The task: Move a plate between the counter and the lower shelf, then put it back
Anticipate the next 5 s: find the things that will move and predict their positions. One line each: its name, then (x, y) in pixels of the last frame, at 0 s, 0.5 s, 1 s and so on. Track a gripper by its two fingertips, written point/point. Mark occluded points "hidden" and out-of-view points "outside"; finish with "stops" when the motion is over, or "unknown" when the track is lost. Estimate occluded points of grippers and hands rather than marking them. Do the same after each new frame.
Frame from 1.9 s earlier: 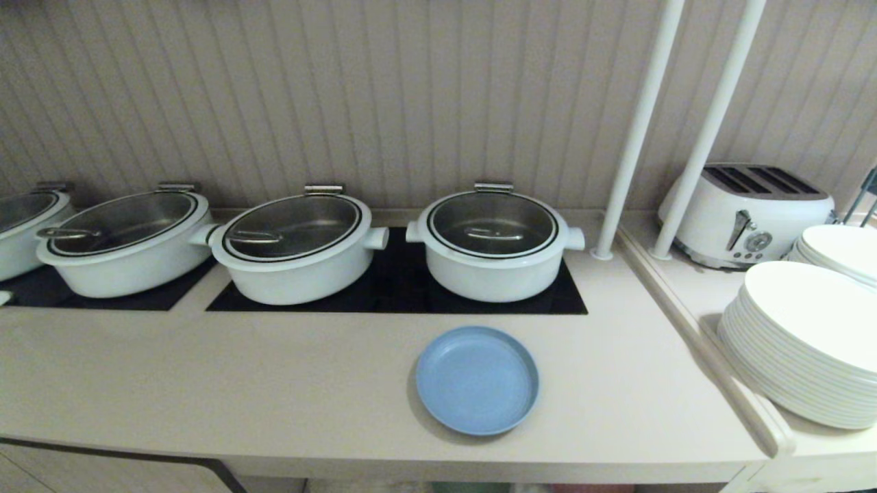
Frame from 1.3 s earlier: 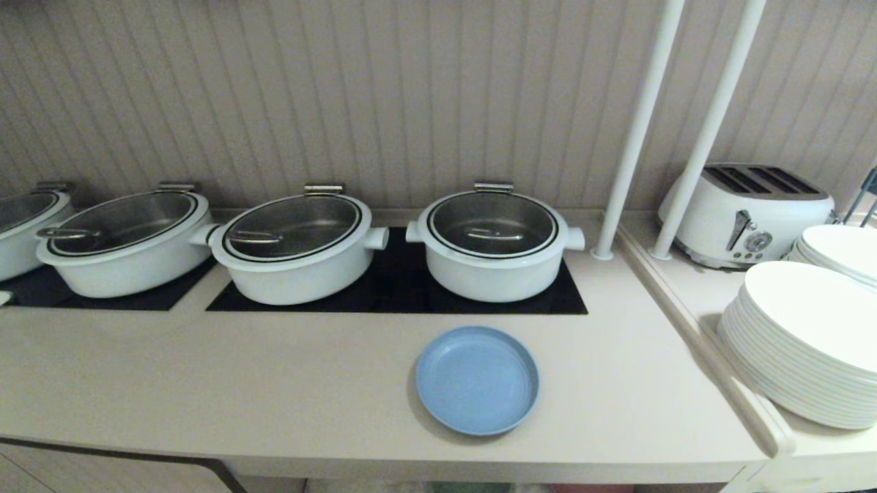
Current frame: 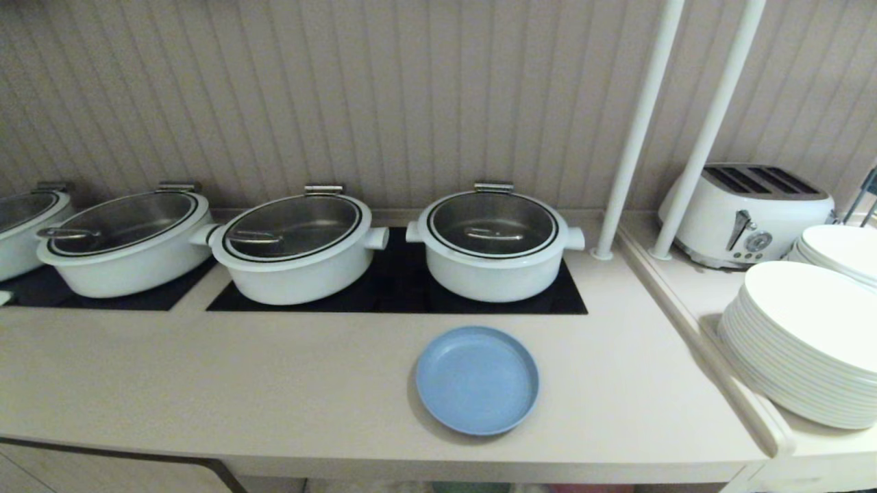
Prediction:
robot's right gripper: outside outside (713, 264)/(714, 262) (588, 294)/(591, 293) (568, 342)/(570, 341) (548, 389)/(551, 388) (541, 393)/(544, 393) (531, 377)/(533, 376) (540, 368)/(543, 368) (534, 371)/(543, 371) (523, 374)/(566, 376)

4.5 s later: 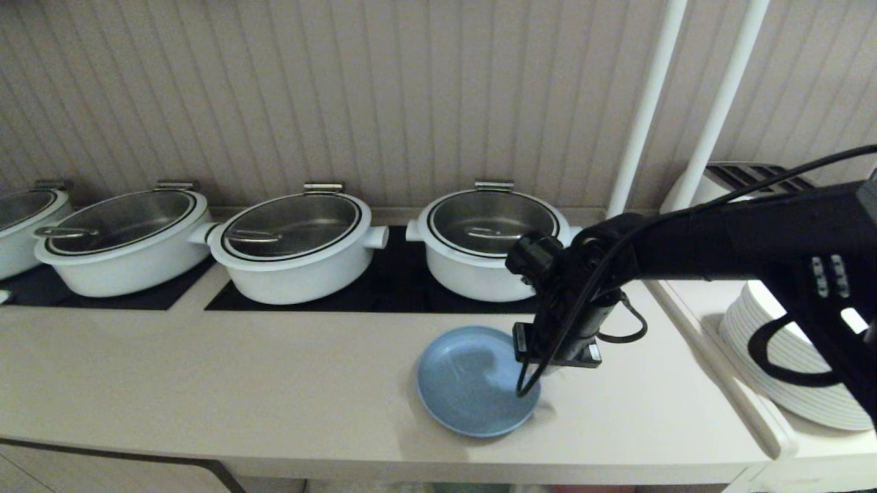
robot's right gripper: (532, 371)/(545, 372) (522, 374)/(568, 376) (516, 376)/(573, 378) (506, 377)/(566, 379) (498, 375)/(558, 378) (496, 376)/(556, 379) (495, 378)/(555, 380) (495, 380)/(555, 382) (507, 379)/(542, 381) (522, 379)/(526, 379) (523, 379)/(528, 379)

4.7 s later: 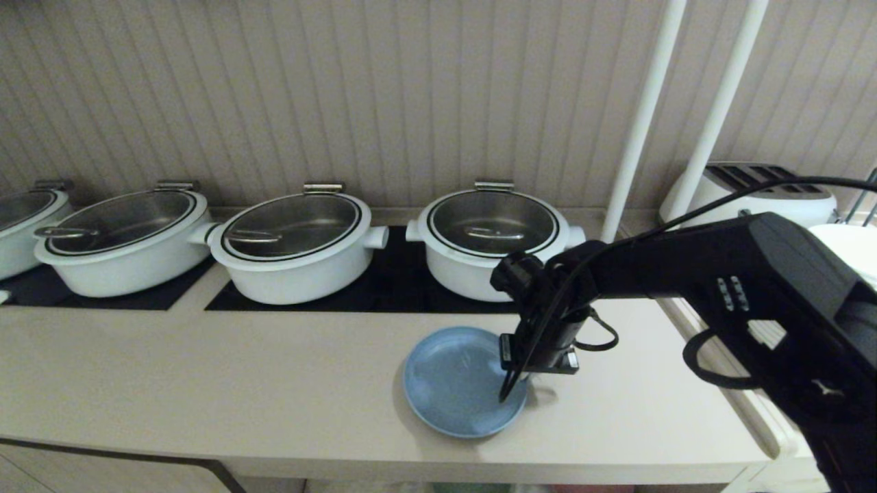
blue plate: (465, 382) (473, 380) (481, 378) (503, 382) (526, 381) (552, 368) (575, 367) (608, 393) (645, 428) (681, 462) (693, 488)
robot's right gripper: (522, 379)/(527, 379) (525, 378)/(529, 379) (536, 368)/(540, 368) (562, 368)/(566, 368) (585, 370)/(589, 370) (616, 360)/(621, 361) (643, 364)/(648, 366) (685, 394)/(690, 396) (739, 432)/(745, 434) outside outside

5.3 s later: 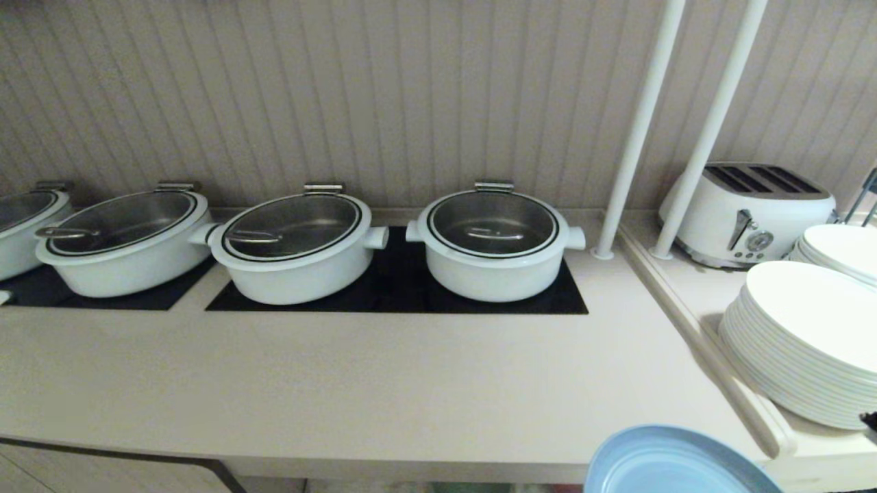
blue plate: (692, 492) (700, 492) (705, 492) (710, 492) stops

